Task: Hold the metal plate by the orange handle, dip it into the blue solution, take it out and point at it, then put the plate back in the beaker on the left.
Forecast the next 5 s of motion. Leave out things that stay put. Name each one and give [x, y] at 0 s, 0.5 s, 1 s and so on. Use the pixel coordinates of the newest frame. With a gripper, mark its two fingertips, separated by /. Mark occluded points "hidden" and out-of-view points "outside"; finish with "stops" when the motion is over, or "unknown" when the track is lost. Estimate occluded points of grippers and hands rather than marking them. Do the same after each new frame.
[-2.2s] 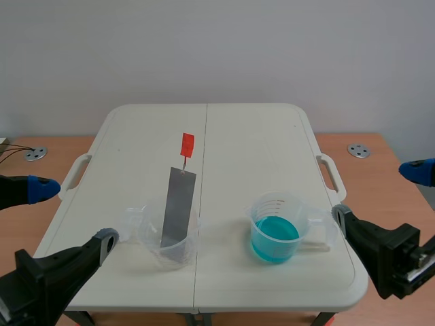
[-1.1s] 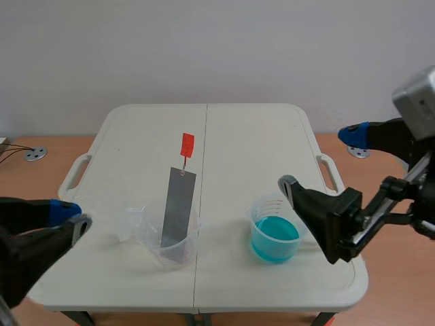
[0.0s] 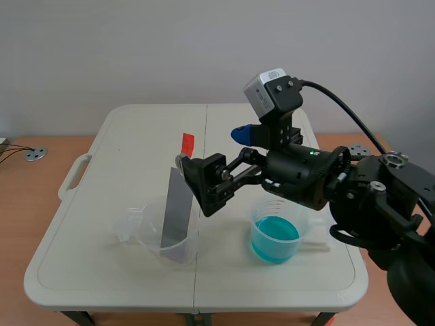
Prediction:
metal plate with orange handle: [179, 206] [179, 206] [179, 206] [176, 207] [171, 207] [162, 194] [151, 172] [141, 152] [187, 138] [250, 129] [304, 129]
robot's left gripper: outside outside outside outside outside outside outside outside outside outside [79, 202]/[79, 202]
robot's right gripper: [185, 159]/[234, 137] [157, 164]/[205, 147] [140, 155]/[189, 143] [153, 154]/[178, 148] [166, 146]/[166, 145] [143, 148]/[144, 148] [122, 119]/[123, 119] [106, 81]/[107, 81] [159, 40]/[160, 40] [249, 46]/[249, 45] [303, 36]/[304, 36]

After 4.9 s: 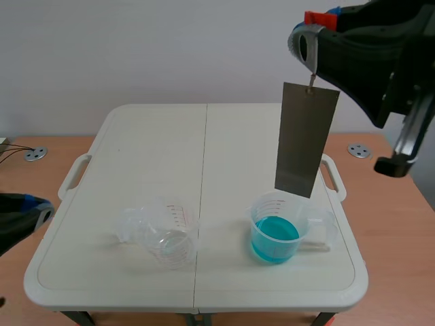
metal plate with orange handle: [305, 126] [310, 128] [319, 122] [317, 122] [316, 122] [315, 122] [315, 122] [304, 143] [297, 164] [290, 185] [283, 206]
robot's left gripper: [51, 209]/[51, 209] [155, 201]/[155, 201] [207, 199]/[207, 199] [251, 188]/[251, 188] [248, 182]/[248, 182] [204, 161]/[204, 161] [41, 190]/[41, 190] outside outside stops
robot's right gripper: [302, 38]/[303, 37] [318, 41]/[318, 40] [321, 38]/[322, 38] [321, 38]/[322, 37] [321, 38]/[322, 37] [321, 37]/[322, 37] [321, 37]/[322, 37] [311, 63]/[311, 63] [296, 91]/[297, 91] [293, 123]/[293, 122] [277, 159]/[277, 159]

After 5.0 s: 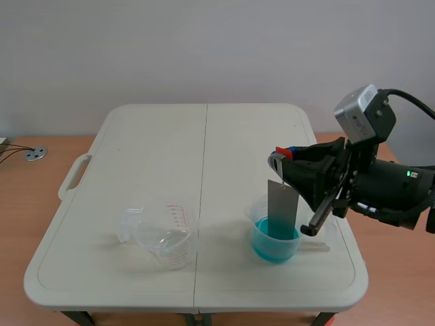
metal plate with orange handle: [283, 206] [285, 204] [285, 204] [285, 204] [286, 200] [290, 179] [292, 155] [297, 134] [302, 123] stops
robot's left gripper: outside outside outside outside outside outside outside outside [100, 183]/[100, 183] [171, 169]/[171, 169] [213, 180]/[213, 180]
robot's right gripper: [277, 159]/[277, 159] [279, 156]/[279, 156] [279, 156]/[279, 156] [279, 156]/[279, 156] [279, 155]/[279, 155] [289, 123]/[289, 123] [290, 90]/[291, 90] [293, 64]/[293, 63] [302, 40]/[303, 39] stops

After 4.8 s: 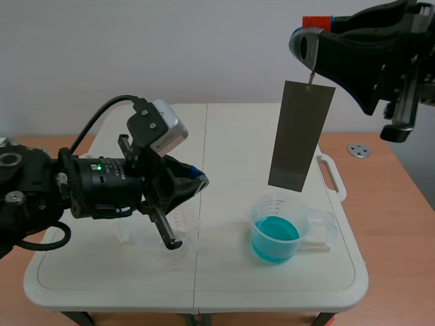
metal plate with orange handle: [302, 124] [301, 124] [297, 124] [277, 122] [257, 120] [223, 127] [178, 139] [133, 151] [144, 161] [154, 170] [163, 185]
robot's left gripper: [202, 180]/[202, 180] [216, 182]/[216, 182] [216, 181]/[216, 181] [162, 154]/[162, 154] [53, 162]/[53, 162] outside outside outside outside outside outside
robot's right gripper: [302, 39]/[303, 39] [302, 39]/[303, 39] [302, 39]/[303, 39] [301, 41]/[302, 40] [271, 38]/[271, 37] [194, 37]/[195, 36] [129, 50]/[129, 50] [95, 66]/[95, 65] [109, 86]/[110, 85] [127, 107]/[127, 106] [134, 131]/[134, 130]

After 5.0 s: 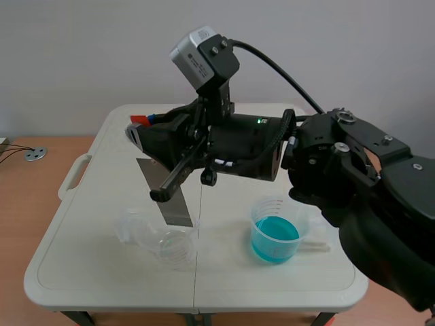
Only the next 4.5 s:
metal plate with orange handle: [163, 185] [156, 205] [155, 208] [159, 210] [165, 211] [177, 206] stops
robot's left gripper: outside outside outside outside outside outside outside outside/[2, 220] outside/[40, 149] [3, 128]/[73, 159]
robot's right gripper: [134, 131]/[134, 130] [132, 158]/[132, 158] [133, 159]/[133, 159] [137, 167]/[138, 166] [124, 174]/[149, 158] [144, 148]/[192, 130] [183, 139]/[230, 114] [236, 148]/[291, 113] [297, 203]/[357, 161] [340, 234]/[405, 183]

